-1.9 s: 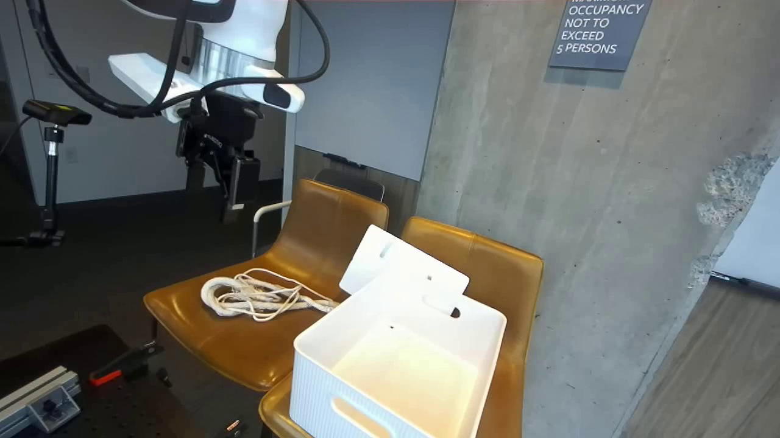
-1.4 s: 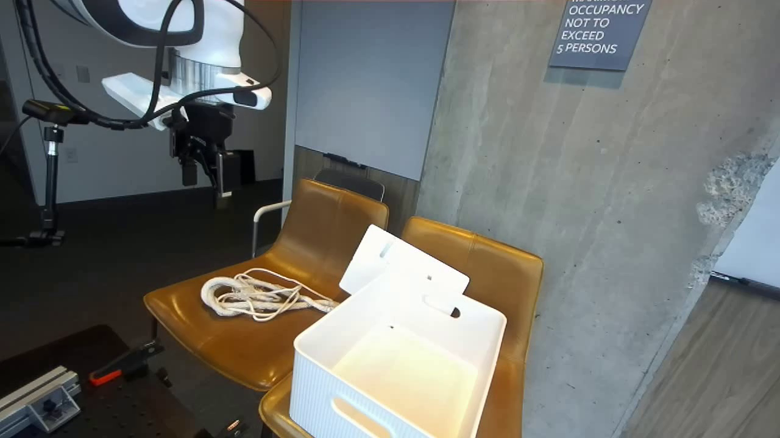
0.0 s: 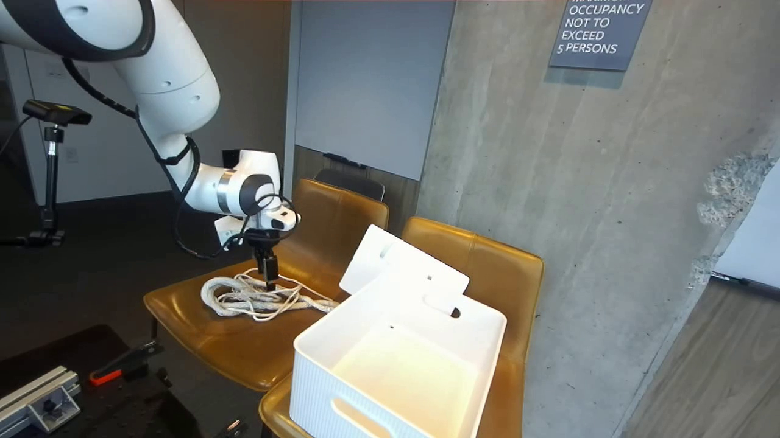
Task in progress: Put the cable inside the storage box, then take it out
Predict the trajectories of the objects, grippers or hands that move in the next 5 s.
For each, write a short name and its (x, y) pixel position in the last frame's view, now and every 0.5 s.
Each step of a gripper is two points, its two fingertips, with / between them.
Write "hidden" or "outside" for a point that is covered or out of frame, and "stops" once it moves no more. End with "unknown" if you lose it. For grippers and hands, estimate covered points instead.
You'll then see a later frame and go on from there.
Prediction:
white rope cable bundle: (260, 296) (260, 296) (258, 296) (256, 296) (265, 285) (301, 253) (359, 211) (430, 169) (493, 170) (470, 197) (435, 229)
gripper: (273, 287)/(264, 272) (279, 310)/(269, 296) (277, 311)/(270, 305) (271, 311)/(271, 310) (281, 282)/(281, 282) (316, 225)/(316, 225) (382, 164)/(382, 164) (470, 95)/(470, 95) (541, 65)/(541, 65) (535, 161)/(535, 161) (445, 140)/(445, 140)

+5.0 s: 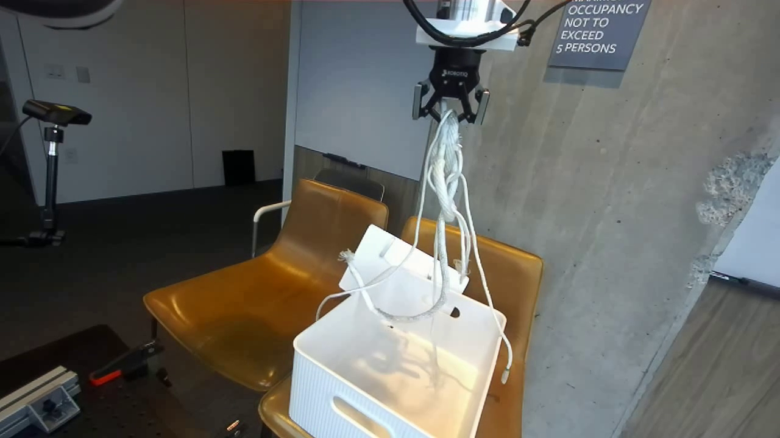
white rope cable bundle: (435, 229) (384, 203) (370, 210) (391, 242) (410, 265) (396, 340) (389, 373) stops
gripper: (445, 140)/(445, 140) (371, 106)/(371, 106) (358, 108)/(358, 108) (408, 152)/(408, 152) (417, 180)/(417, 180) (442, 193)/(416, 188) (436, 195)/(386, 187) (363, 225)/(313, 218) (298, 254)/(250, 255) (302, 291)/(265, 307) (296, 310)/(261, 328)

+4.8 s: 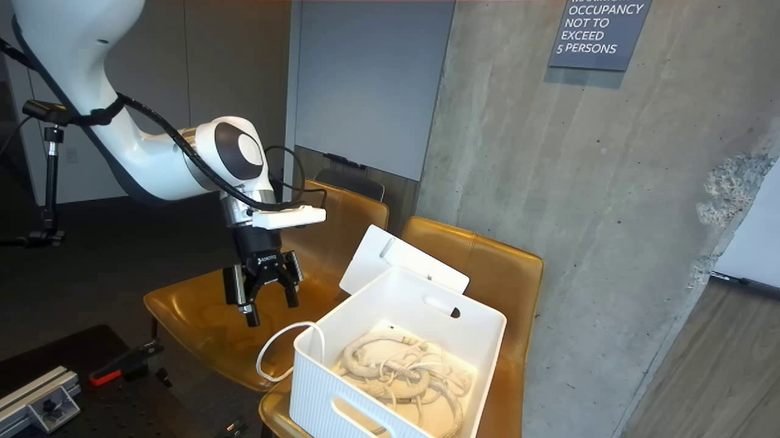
white rope cable bundle: (389, 374) (389, 374) (389, 374) (390, 372) (395, 363) (403, 351) (416, 344) (419, 350) (413, 360) (404, 372) (401, 377)
gripper: (295, 305)/(260, 323) (300, 322)/(267, 340) (304, 336)/(286, 347) (306, 327)/(305, 327) (355, 271)/(354, 272) (434, 206)/(432, 206) (496, 172)/(494, 172) (485, 212)/(484, 212) (446, 252)/(444, 252) (402, 291)/(400, 291) (407, 304)/(386, 303)

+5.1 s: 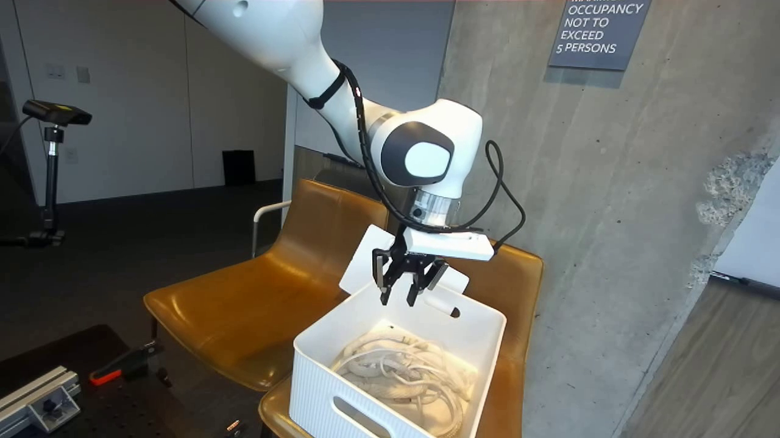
white rope cable bundle: (401, 377) (401, 377) (401, 378) (401, 379) (401, 379) (401, 374) (404, 340) (394, 261) (347, 192) (290, 165) (288, 182)
gripper: (409, 304)/(385, 303) (410, 319)/(370, 319) (408, 356)/(371, 362) (408, 385)/(373, 393) (404, 386)/(387, 390) (408, 362)/(402, 364) (424, 293)/(417, 293) (403, 183)/(397, 184) (332, 98)/(326, 99) (291, 81)/(286, 82) (289, 101)/(284, 102)

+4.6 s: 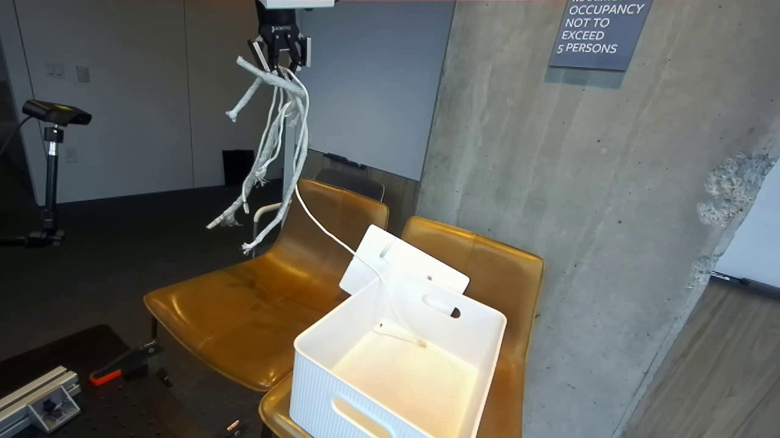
white rope cable bundle: (279, 161) (290, 187) (301, 213) (289, 251) (274, 290) stops
gripper: (292, 85)/(286, 86) (290, 106)/(284, 106) (311, 142)/(305, 143) (285, 161)/(280, 161) (292, 171)/(268, 171) (329, 193)/(297, 197) (350, 242)/(324, 252) (371, 266)/(353, 281) (375, 276)/(367, 286) (371, 282)/(371, 282) (333, 262)/(332, 263)

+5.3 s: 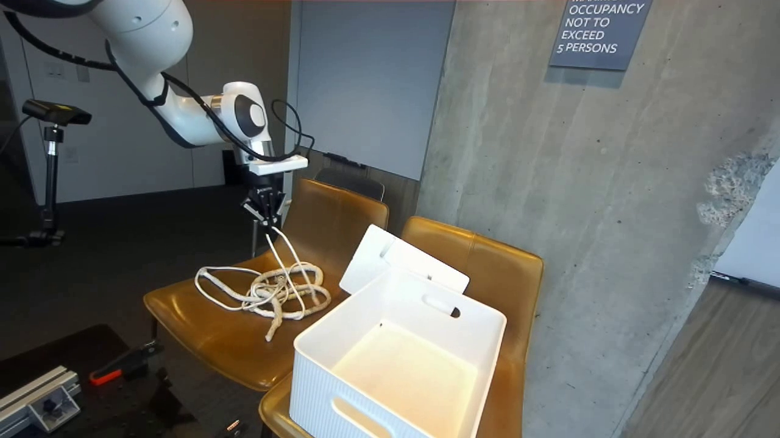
gripper: (274, 232)/(273, 232) (223, 207)/(222, 207) (241, 204)/(240, 204) (263, 201)/(262, 201) (267, 198)/(262, 199) (293, 196)/(267, 200) (300, 194)/(266, 198) (300, 194)/(266, 198) (300, 194)/(266, 198) (300, 194)/(266, 198) (291, 201)/(254, 205)

